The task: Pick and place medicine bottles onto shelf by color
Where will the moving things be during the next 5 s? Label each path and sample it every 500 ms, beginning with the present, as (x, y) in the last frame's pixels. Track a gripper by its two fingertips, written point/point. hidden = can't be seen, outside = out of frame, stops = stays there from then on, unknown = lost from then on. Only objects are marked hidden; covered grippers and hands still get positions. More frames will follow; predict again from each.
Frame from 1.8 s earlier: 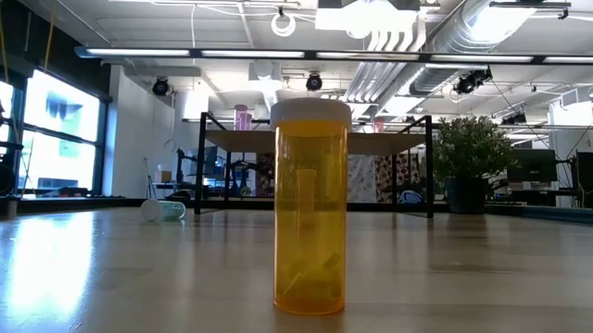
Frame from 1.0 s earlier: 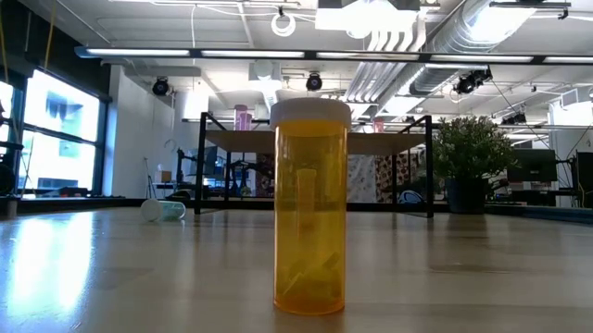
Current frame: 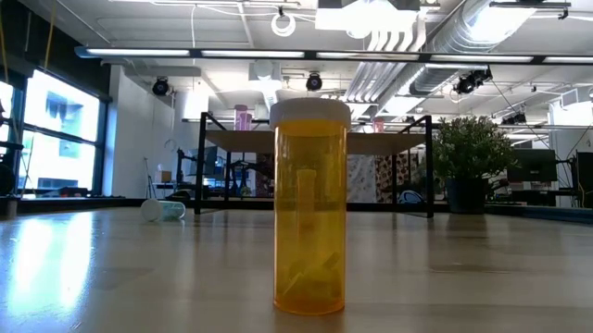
robot's left gripper: outside outside outside outside outside outside outside outside (339, 18)/(340, 8) (341, 25)/(343, 16) (341, 24)/(343, 15)

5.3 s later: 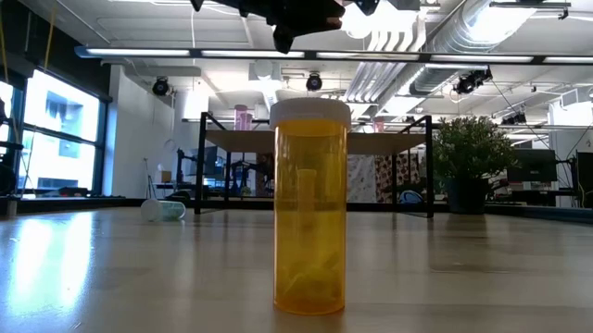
pink-red medicine bottle: (335, 8) (335, 8) (339, 11) (357, 8) (393, 20) (403, 68) (388, 100) (389, 106) (385, 113) (381, 119) (383, 120)
robot's left gripper: (342, 22)/(344, 13) (342, 22)/(344, 13) (341, 24)/(344, 8) (319, 22)/(325, 2) (293, 14)/outside (287, 22)/(293, 7) (287, 23)/(292, 10) (286, 27)/(291, 13) stops
robot's right gripper: outside outside outside outside (401, 3)/(407, 6) (395, 58)/(402, 61) (374, 92)/(380, 95) (373, 96)/(379, 98) (379, 107)/(384, 109) (373, 114)/(378, 116) (376, 116)/(382, 118)

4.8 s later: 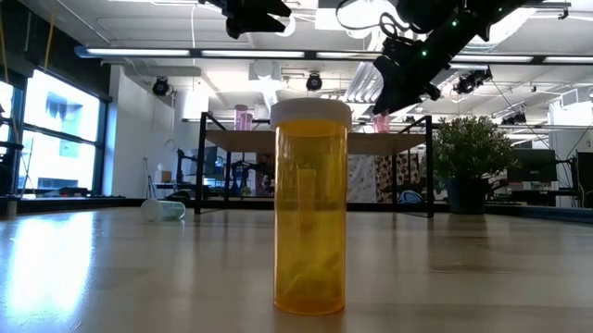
robot's left gripper: (285, 29)/(290, 15) (285, 29)/(290, 15) (285, 29)/(290, 15) (285, 29)/(290, 15) (259, 40)/(263, 23) (231, 36)/(232, 13) (214, 47)/(210, 20) (203, 47)/(191, 17) stops
robot's right gripper: (375, 116)/(381, 117) (377, 117)/(385, 119) (376, 116)/(386, 119) (371, 95)/(381, 99) (375, 67)/(385, 76) (384, 41)/(390, 57) (397, 25)/(406, 44) (419, 21)/(432, 46) (422, 66)/(438, 83) (385, 126)/(399, 145) (353, 159)/(364, 169)

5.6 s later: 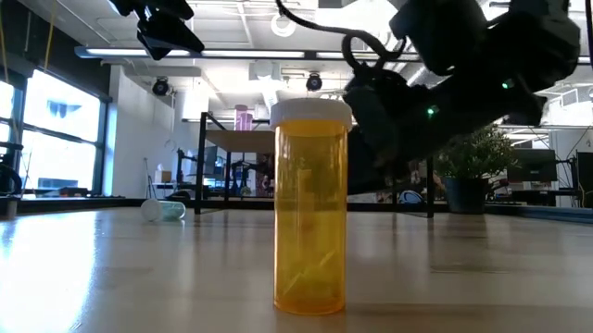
purple medicine bottle: (306, 201) (305, 200) (304, 199) (260, 152) (225, 97) (223, 78) (228, 82) (226, 80) (219, 73) stops
robot's left gripper: (202, 48)/(192, 17) (202, 48)/(192, 17) (202, 48)/(192, 17) (196, 45)/(184, 6) (191, 42)/outside (206, 72)/(189, 35) (228, 87)/(215, 55) (235, 85)/(223, 53) (237, 76)/(223, 40) (233, 71)/(223, 43) (232, 66)/(224, 49)
robot's right gripper: (307, 187)/(320, 193) (297, 203)/(310, 207) (300, 206)/(306, 209) (256, 163)/(263, 170) (219, 93)/(225, 102) (221, 76)/(226, 88) (234, 88)/(238, 101) (229, 82)/(233, 95) (220, 71)/(224, 85) (221, 73)/(225, 87) (221, 77)/(226, 90)

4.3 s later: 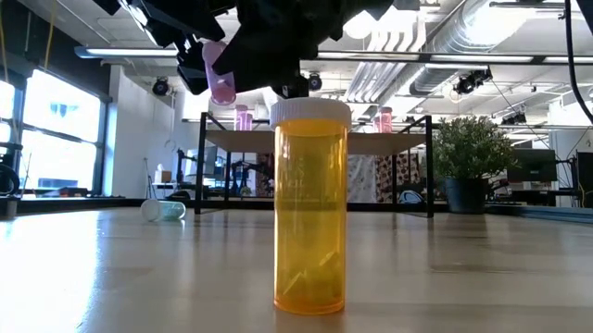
purple medicine bottle: (220, 73) (220, 73) (221, 74) (214, 90) (212, 92) (221, 79) (231, 69) (233, 89) (235, 109) (235, 114) (235, 114)
robot's left gripper: (235, 74)/(221, 38) (232, 66)/(224, 49) (232, 67)/(224, 49) (221, 83)/(213, 68) (225, 89)/(220, 77) (229, 74)/(228, 65) (236, 63)/(237, 57) (236, 76)/(238, 72) (240, 101)/(243, 98) (239, 107)/(242, 105) (240, 109)/(243, 106)
robot's right gripper: (221, 73)/(225, 86) (221, 75)/(225, 89) (221, 78)/(226, 91) (224, 84)/(237, 110) (240, 63)/(249, 89) (261, 62)/(268, 83) (273, 66)/(279, 84) (279, 77)/(285, 92) (280, 79)/(286, 94) stops

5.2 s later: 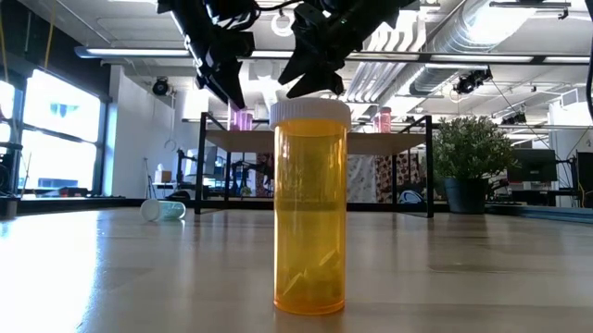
robot's left gripper: (238, 110)/(242, 107) (237, 110)/(243, 107) (238, 110)/(244, 106) (239, 101)/(245, 96) (246, 63)/(250, 54) (222, 27)/(215, 6) (208, 10)/outside (208, 9)/outside (213, 12)/outside (212, 14)/outside (213, 19)/outside
robot's right gripper: (280, 83)/(288, 96) (281, 83)/(289, 97) (281, 83)/(289, 97) (281, 83)/(289, 97) (299, 65)/(306, 82) (327, 35)/(341, 57) (418, 23)/(438, 46) outside outside outside outside

